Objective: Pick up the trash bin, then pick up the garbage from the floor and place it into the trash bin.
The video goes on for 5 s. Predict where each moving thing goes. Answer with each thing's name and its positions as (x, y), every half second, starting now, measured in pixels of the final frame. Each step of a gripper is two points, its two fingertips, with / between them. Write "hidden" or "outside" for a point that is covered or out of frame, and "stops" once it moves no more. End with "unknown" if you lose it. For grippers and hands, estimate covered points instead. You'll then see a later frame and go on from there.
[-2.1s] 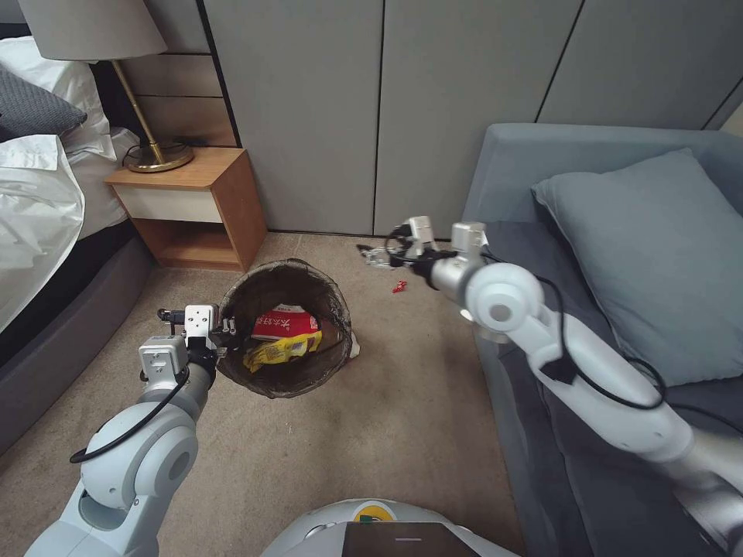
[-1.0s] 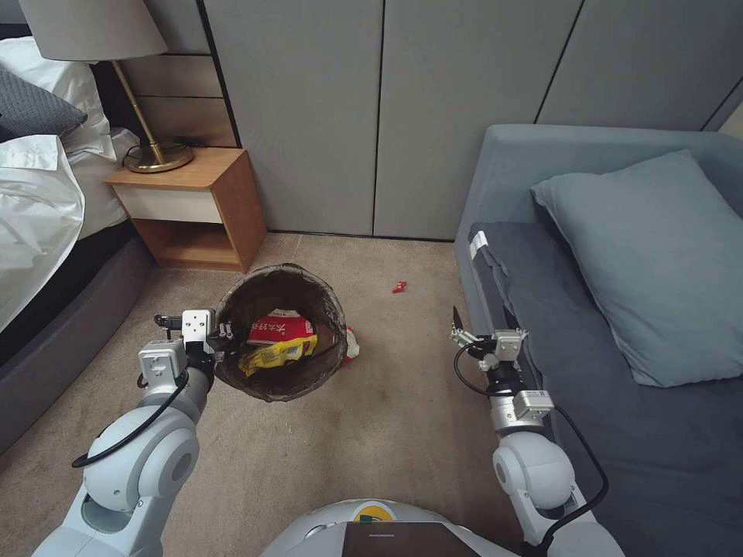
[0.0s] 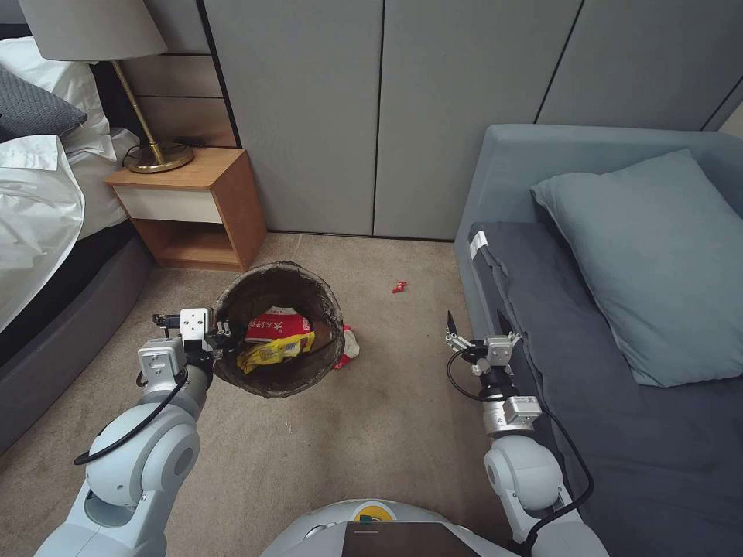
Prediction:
crushed red paper cup: (342, 349) (342, 350) (342, 351) (342, 352) (341, 359) (341, 366) (341, 377) (340, 390) (339, 399) (345, 401) (375, 399)
small red candy wrapper: (399, 287) (399, 287) (399, 288) (399, 289) (400, 294) (400, 300) (402, 306) (403, 315) (404, 321) (412, 325) (437, 330)

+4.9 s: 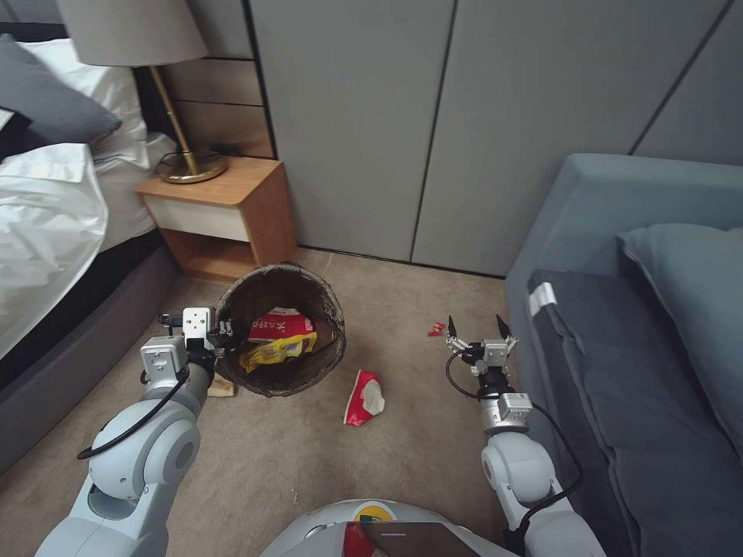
crushed red paper cup: (363, 398) (402, 402) (411, 404) (411, 404) (411, 404) (411, 404) (411, 404) (412, 405) (417, 408) (421, 411) (421, 400)
small red candy wrapper: (437, 330) hidden hidden hidden (500, 354) stops
robot's right gripper: (496, 315)/(451, 316) (496, 316)/(451, 317) (490, 317)/(447, 312) (448, 327)/(414, 318) (414, 346)/(382, 336) (436, 366)/(402, 354) (439, 383)/(405, 372) (440, 403)/(405, 391) (441, 408)/(413, 398) (429, 404)/(420, 401) (425, 400)/(425, 400)

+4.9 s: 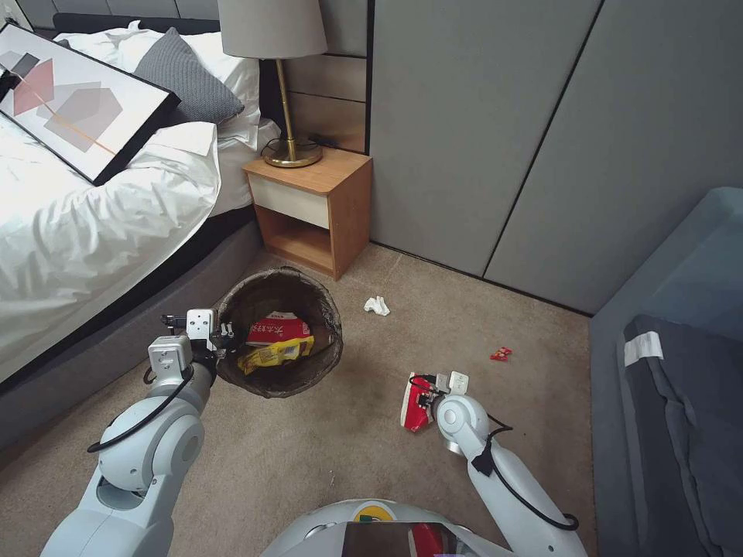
crushed red paper cup: (420, 404) (428, 375) (439, 310) (392, 256) (345, 203) (287, 268) (275, 307) (270, 323) (271, 331) (284, 343) (285, 339)
robot's right gripper: (424, 401)/(424, 401) (434, 374)/(434, 374) (446, 301)/(446, 301) (424, 235)/(424, 235) (357, 193)/(357, 193) (291, 258)/(291, 258) (293, 294)/(293, 294) (268, 313)/(268, 313) (278, 311)/(271, 313) (289, 303)/(257, 312) (351, 224)/(307, 230)

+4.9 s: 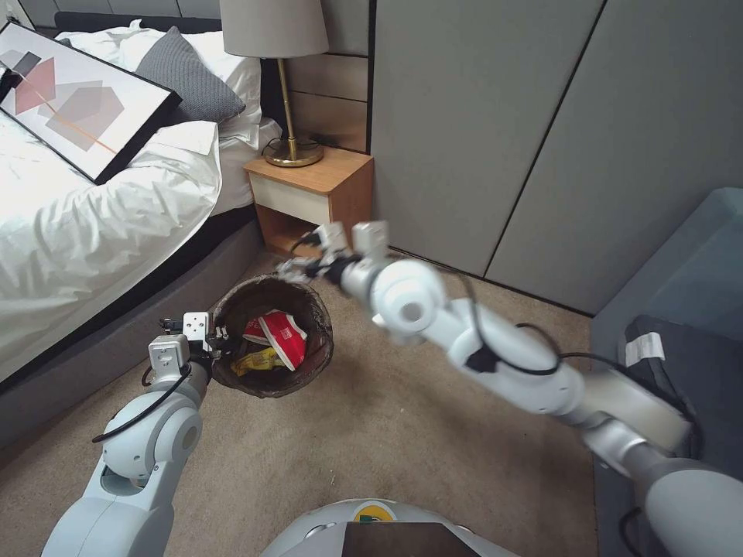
dark lined trash bin: (272, 337) (274, 334) (279, 336) (283, 341) (284, 343) stops
crushed red paper cup: (284, 340) (287, 337) (293, 339) (297, 344) (297, 345) stops
small red candy wrapper: hidden (500, 354) (500, 354) (500, 354) (493, 351) (484, 347) (475, 343) (457, 337) (436, 331) (414, 325) (414, 328)
robot's left gripper: (223, 315)/(223, 315) (224, 310)/(225, 310) (229, 313)/(229, 313) (235, 319)/(235, 319) stops
robot's right gripper: (316, 255)/(271, 264) (484, 187)/(437, 189) (582, 271)/(525, 266) (572, 303)/(515, 295) (568, 305)/(512, 297) (575, 304)/(518, 295) (584, 306)/(526, 296) (586, 306)/(528, 297) (585, 309)/(527, 299) (577, 312)/(521, 301) (568, 305)/(514, 295)

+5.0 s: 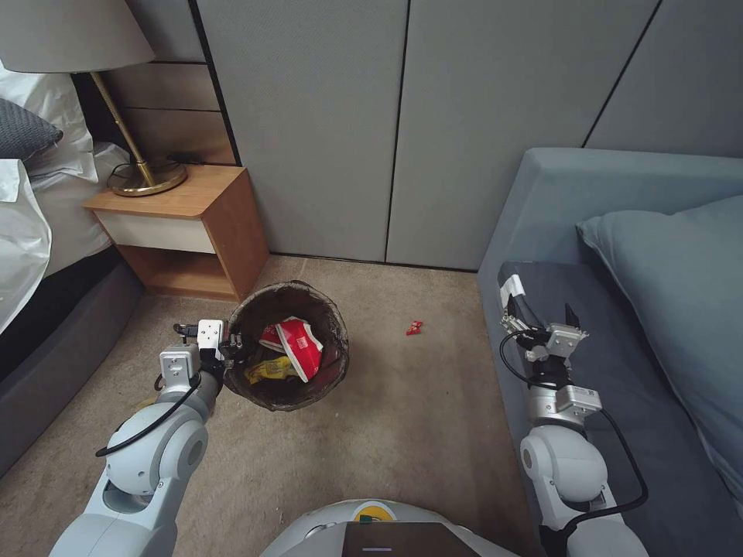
small red candy wrapper: (414, 328) (419, 355) (422, 371) (424, 386) (426, 396) stops
robot's right gripper: (568, 305)/(514, 295) (568, 305)/(514, 295) (567, 306)/(513, 296) (546, 308)/(496, 298) (463, 334)/(427, 326) (435, 354)/(404, 343) (434, 367)/(403, 357) (439, 377)/(408, 366) (443, 393)/(411, 381) (443, 404)/(412, 392) (444, 408)/(413, 397)

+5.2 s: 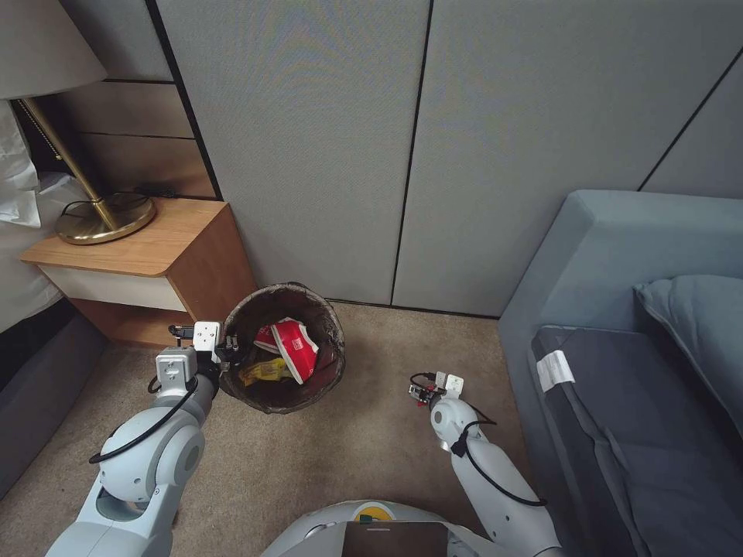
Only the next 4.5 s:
small red candy wrapper: (426, 396) (426, 396) (427, 398) (428, 399) (436, 373) (442, 325) (416, 269) (370, 252) (322, 290) (296, 322)
robot's right gripper: (445, 413)/(413, 401) (441, 415)/(418, 407) (431, 410)/(426, 408) (427, 406)/(427, 405) (433, 385)/(433, 385) (449, 326)/(449, 326) (417, 268)/(417, 268) (370, 246)/(370, 246) (319, 290)/(318, 290) (292, 327)/(292, 327)

